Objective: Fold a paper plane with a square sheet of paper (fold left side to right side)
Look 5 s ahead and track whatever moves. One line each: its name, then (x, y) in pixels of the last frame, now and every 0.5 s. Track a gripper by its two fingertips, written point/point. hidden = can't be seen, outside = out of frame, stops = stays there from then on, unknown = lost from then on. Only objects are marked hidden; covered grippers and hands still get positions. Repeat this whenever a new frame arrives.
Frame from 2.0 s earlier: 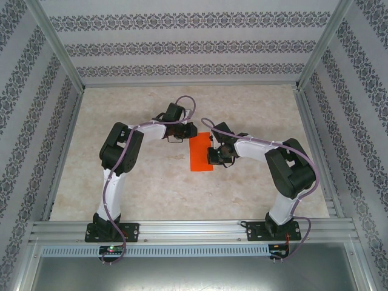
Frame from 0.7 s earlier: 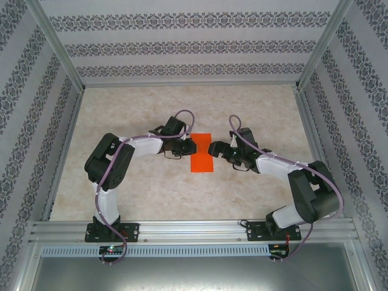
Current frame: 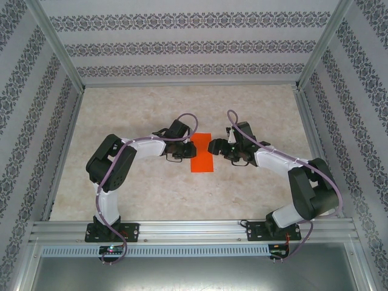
robot's left gripper: (192, 155)/(195, 154) (192, 155)/(194, 155) (192, 155)/(194, 155) (192, 155)/(194, 155) (192, 155)/(194, 155) (190, 148)/(197, 149) (182, 156)/(192, 160) (203, 163)/(215, 174) (203, 162)/(216, 174) (205, 165)/(209, 168) (207, 165)/(207, 165)
robot's right gripper: (210, 149)/(221, 154) (209, 156)/(218, 160) (208, 161)/(215, 165) (207, 163)/(214, 166) (205, 161)/(212, 165) (203, 157)/(210, 161) (201, 144)/(208, 149) stops

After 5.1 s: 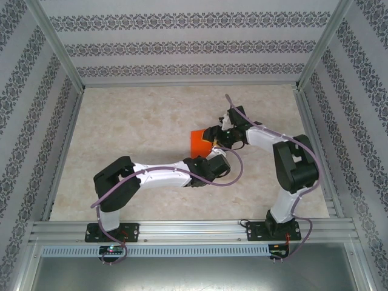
robot's left gripper: (206, 164)/(207, 165) (198, 160)/(198, 160) (193, 159)/(193, 159) (194, 158)/(194, 158) stops
robot's right gripper: (203, 139)/(211, 145) (218, 143)/(222, 145) (209, 164)/(209, 164) (208, 167)/(208, 167) (210, 167)/(210, 167) (210, 168)/(210, 168) (210, 168)/(210, 168) (210, 168)/(210, 168) (210, 168)/(210, 168) (210, 164)/(211, 165) (201, 154)/(201, 154)

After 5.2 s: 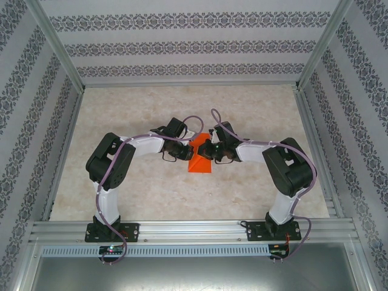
robot's left gripper: (191, 157)/(191, 157) (191, 157)/(191, 157) (191, 157)/(191, 157) (189, 156)/(192, 157) (190, 155)/(193, 156) (197, 167)/(200, 167) (195, 171)/(197, 171) (195, 172)/(197, 172) (198, 163)/(200, 164) (195, 170)/(197, 170) (195, 172)/(195, 172)

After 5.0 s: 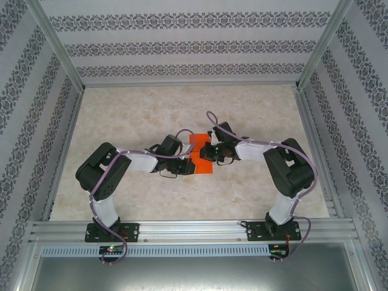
robot's left gripper: (195, 172)/(195, 172) (195, 172)/(195, 172) (195, 171)/(195, 172) (195, 171)/(195, 171) (195, 171)/(196, 171) (195, 171)/(195, 171) (195, 171)/(195, 171) (201, 162)/(202, 162) (201, 167)/(201, 167) (198, 170)/(198, 170) (188, 177)/(189, 177)
robot's right gripper: (200, 157)/(200, 157) (197, 163)/(197, 163) (197, 163)/(197, 163) (200, 161)/(200, 161) (207, 155)/(207, 155) (215, 146)/(215, 146) (204, 156)/(204, 156) stops

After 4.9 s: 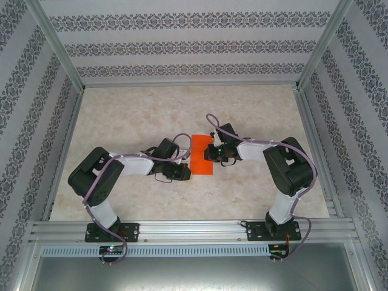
orange folded paper: (202, 155) (202, 155) (202, 155) (201, 154) (201, 154) (204, 141) (206, 121) (201, 116) (196, 121) (192, 133) (187, 144)
robot's left gripper: (190, 177)/(191, 178) (185, 162)/(190, 161) (194, 156)/(196, 156) (191, 154)/(191, 154) (190, 154)/(192, 154) (172, 145)/(183, 144) (174, 128)/(180, 126) (192, 125)/(193, 126) (196, 126)/(196, 126) (195, 132)/(195, 132) (183, 156)/(184, 156)
robot's right gripper: (206, 157)/(206, 157) (213, 144)/(221, 147) (213, 148)/(227, 154) (202, 152)/(215, 157) (200, 154)/(204, 156) (204, 148)/(204, 148) (211, 117)/(211, 117) (203, 119)/(203, 119) (202, 120)/(202, 120) (215, 121)/(220, 120) (238, 136)/(259, 137)

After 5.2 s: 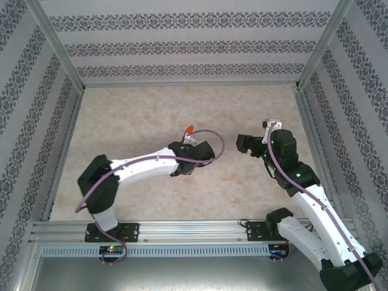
orange folded paper: (186, 149) (182, 158) (188, 161) stops
robot's left gripper: (178, 159)/(178, 159) (183, 166)/(183, 166) (190, 167)/(197, 169) (189, 157)/(204, 157) (173, 154)/(182, 151) (176, 160)/(184, 157) (176, 162)/(184, 159) (178, 164)/(185, 161) stops
robot's right gripper: (241, 136)/(263, 137) (253, 138)/(277, 140) (251, 140)/(275, 142) (233, 141)/(254, 142) (201, 144)/(214, 146) (191, 141)/(203, 143) stops

